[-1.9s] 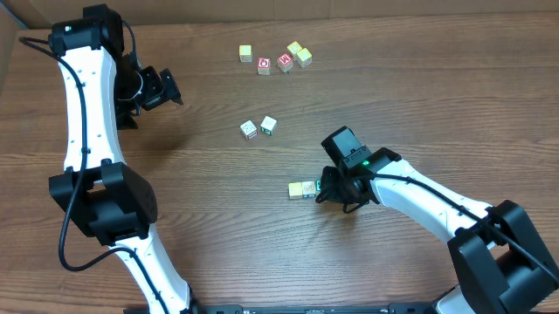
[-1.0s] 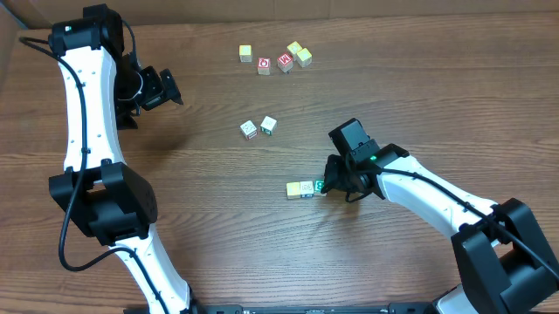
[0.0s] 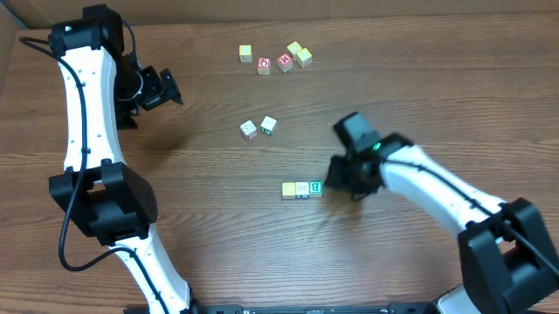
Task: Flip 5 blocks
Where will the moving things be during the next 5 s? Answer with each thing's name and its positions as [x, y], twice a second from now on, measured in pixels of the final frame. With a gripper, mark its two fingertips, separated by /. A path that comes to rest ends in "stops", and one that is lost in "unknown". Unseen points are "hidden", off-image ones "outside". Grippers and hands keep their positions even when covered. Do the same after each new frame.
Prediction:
robot's left gripper: [139, 124]/[178, 102] [139, 124]/[178, 102] [139, 110]/[176, 87] [202, 105]/[204, 104] [282, 105]/[306, 104] [289, 94]/[319, 96] [278, 109]/[305, 112] [253, 110]/[278, 113] [259, 115]/[279, 119] [261, 122]/[276, 124] [265, 122]/[273, 124]
robot's right gripper: [334, 182]/[341, 184] [401, 114]/[439, 134] [433, 113]/[469, 137] stops

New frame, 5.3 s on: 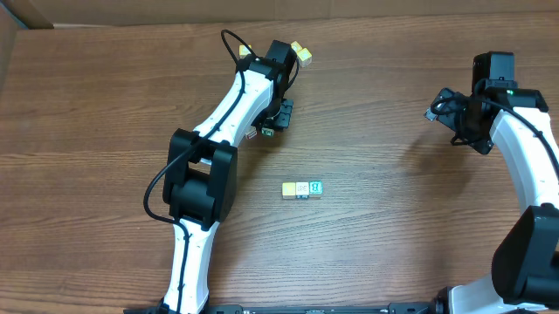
white block with green side: [268, 127] [270, 127] [271, 126] hidden [259, 170] [260, 193] [260, 197] [260, 200] [263, 199] [273, 198] [276, 196]
robot's left gripper: [264, 124]/[276, 127] [265, 126]/[275, 128] [265, 122]/[272, 123] [238, 137]/[248, 137] [254, 171]/[263, 171] [256, 191]/[263, 191] [253, 195]/[274, 193] [243, 190]/[243, 190] [246, 214]/[246, 214] [262, 206]/[262, 206] [265, 199]/[265, 199]

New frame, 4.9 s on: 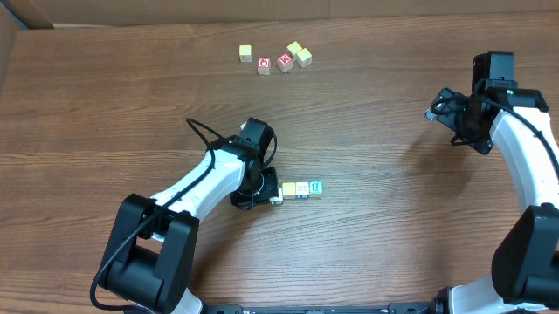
green letter V block: [249, 130] [249, 130] [249, 130] [249, 130] [249, 130] hidden hidden hidden hidden [247, 151] [258, 181]
robot's left gripper: [264, 200]/[264, 200] [260, 213]/[260, 213] [274, 215]/[274, 215] [275, 208]/[275, 208] [277, 203]/[277, 203] [259, 180]/[259, 180] [224, 132]/[245, 125] [238, 132]/[257, 126] [242, 135]/[250, 132] [235, 147]/[247, 145] [234, 161]/[236, 161]

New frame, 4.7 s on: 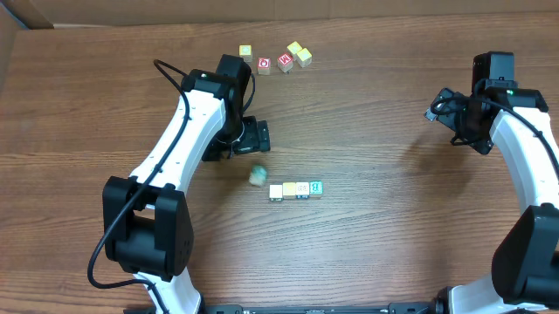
green letter V block: [258, 176] [258, 184] [259, 187] [259, 188] [259, 190] [259, 194] stops
robot's left gripper: [221, 158]/[261, 150] [234, 168]/[234, 168] [245, 183]/[245, 183] [252, 167]/[252, 167] [255, 180]/[255, 180] [255, 183]/[256, 183] [257, 183]/[257, 183] [257, 184]/[257, 184] [251, 172]/[251, 172] [240, 188]/[240, 188] [248, 198]/[249, 198]

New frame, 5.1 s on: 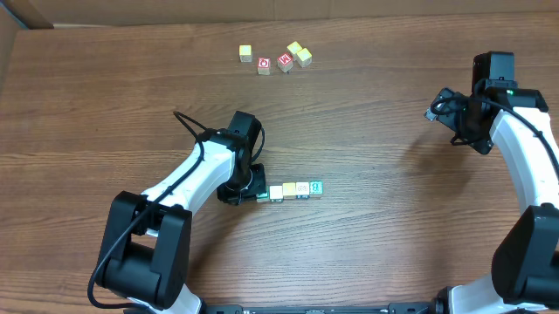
robot's left gripper: [250, 197]/[251, 197] [253, 196]/[253, 196] [255, 188]/[255, 188] [283, 207]/[283, 207] [281, 209]/[281, 209] [280, 208]/[280, 208] [280, 206]/[280, 206] [281, 204]/[281, 204] [278, 208]/[278, 208] [260, 166]/[260, 166] [229, 161]/[229, 161]

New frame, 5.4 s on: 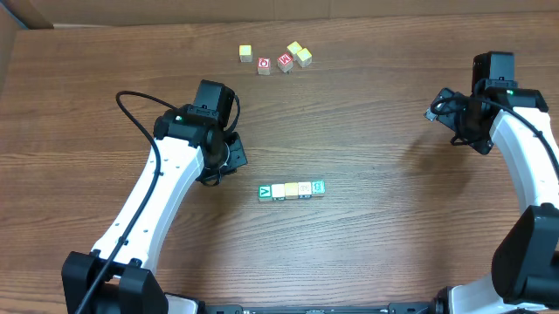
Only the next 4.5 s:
robot's left gripper: [226, 166]/[226, 166] [224, 180]/[224, 180] [230, 175]/[230, 175] [230, 179]/[230, 179] [237, 183]/[238, 183] [239, 187]/[239, 187] [240, 189]/[240, 189] [245, 194]/[245, 194] stops
robot's right gripper: [433, 113]/[469, 137] [433, 111]/[469, 135] [418, 129]/[421, 131] [362, 162]/[362, 162] [345, 168]/[345, 168] [348, 173]/[348, 173] [348, 173]/[348, 173] [349, 176]/[349, 176] [341, 178]/[341, 178] [338, 178]/[338, 178]

